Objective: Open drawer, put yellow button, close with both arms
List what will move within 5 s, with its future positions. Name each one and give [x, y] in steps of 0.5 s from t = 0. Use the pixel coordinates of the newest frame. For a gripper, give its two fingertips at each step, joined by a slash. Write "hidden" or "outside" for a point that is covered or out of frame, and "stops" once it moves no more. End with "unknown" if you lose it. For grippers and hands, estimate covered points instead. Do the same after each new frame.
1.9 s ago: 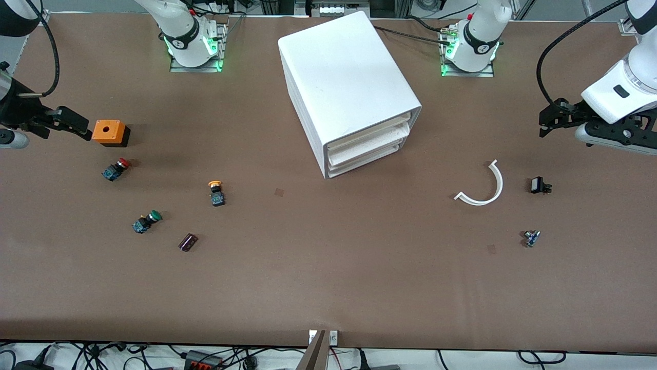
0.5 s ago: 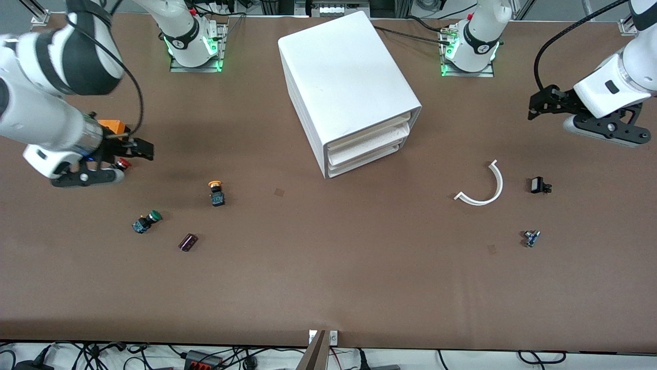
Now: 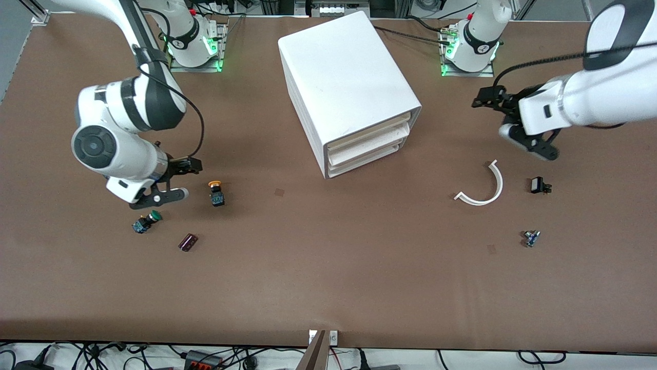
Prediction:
yellow push button: [217, 193] [217, 193] [217, 193] [217, 193] [217, 193] [214, 207] [231, 215] [285, 184] [341, 165] [372, 158] [381, 154]
white drawer: [357, 111] [357, 111] [357, 111] [357, 111] [357, 111] [370, 135] [382, 155] stops
robot's left gripper: [475, 104]/[503, 120] [423, 131]/[435, 147] [391, 128]/[396, 144] [380, 121]/[382, 131] [379, 123]/[379, 126] [395, 158]/[396, 161] [404, 175]/[406, 181] [426, 169]/[439, 185] [469, 165]/[500, 178] [512, 188]/[551, 197] [544, 191]/[586, 192]
robot's right gripper: [162, 177]/[194, 171] [188, 191]/[216, 184] [200, 195]/[227, 188] [204, 195]/[228, 189] [211, 193]/[222, 190] [207, 209]/[219, 207] [225, 219]/[239, 214] [273, 182]/[288, 177] [338, 163]/[352, 155] [363, 166]/[377, 159] [374, 156]/[387, 149]

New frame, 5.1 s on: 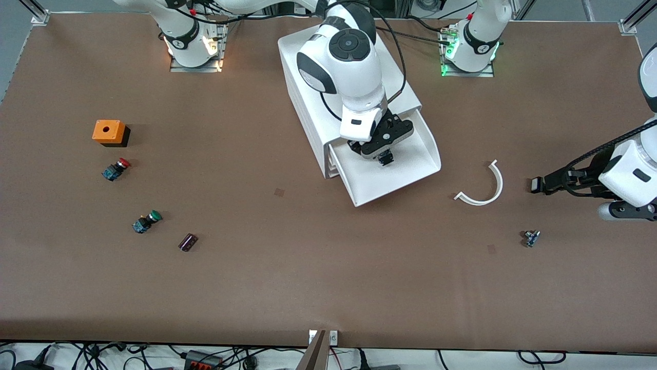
white drawer: [384, 157] [384, 157] [384, 157] [384, 157] [384, 157] [384, 157] [384, 157] [384, 157] [376, 146] [360, 117] [357, 111]
robot's left gripper: [547, 191]/[589, 191] [540, 189]/[582, 190] [540, 189]/[582, 190] [539, 188]/[581, 189] [531, 179]/[573, 181] [518, 178]/[560, 180] [435, 202]/[468, 197] [407, 205]/[436, 200] [385, 189]/[413, 180] [365, 154]/[394, 146] [361, 143]/[390, 135]
robot's right gripper: [373, 156]/[386, 149] [370, 157]/[382, 150] [363, 159]/[388, 146] [356, 169]/[388, 153] [292, 196]/[328, 187] [209, 213]/[245, 213] [157, 210]/[192, 212] [110, 206]/[147, 210] [41, 186]/[80, 193] [22, 164]/[64, 168] [35, 153]/[75, 157]

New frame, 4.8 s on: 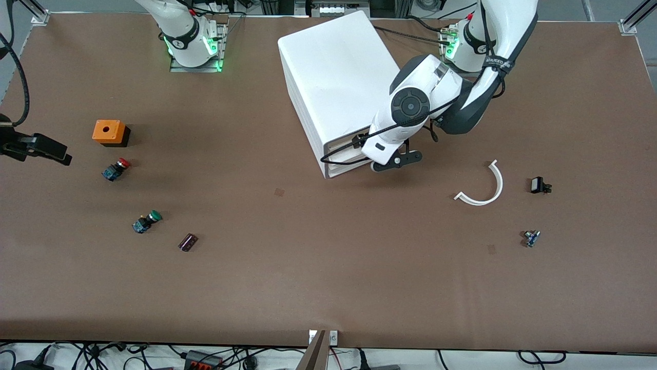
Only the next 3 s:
robot's left gripper: [362, 144]/[390, 136] [366, 149]/[396, 142] [438, 179]/[472, 180] [513, 168]/[553, 175] [545, 145]/[589, 151] [546, 132]/[588, 138] [543, 131]/[585, 137]
robot's right gripper: [27, 157]/[68, 161] [43, 143]/[82, 146] [43, 139]/[82, 142] [40, 135]/[80, 137] [42, 135]/[81, 137] stops

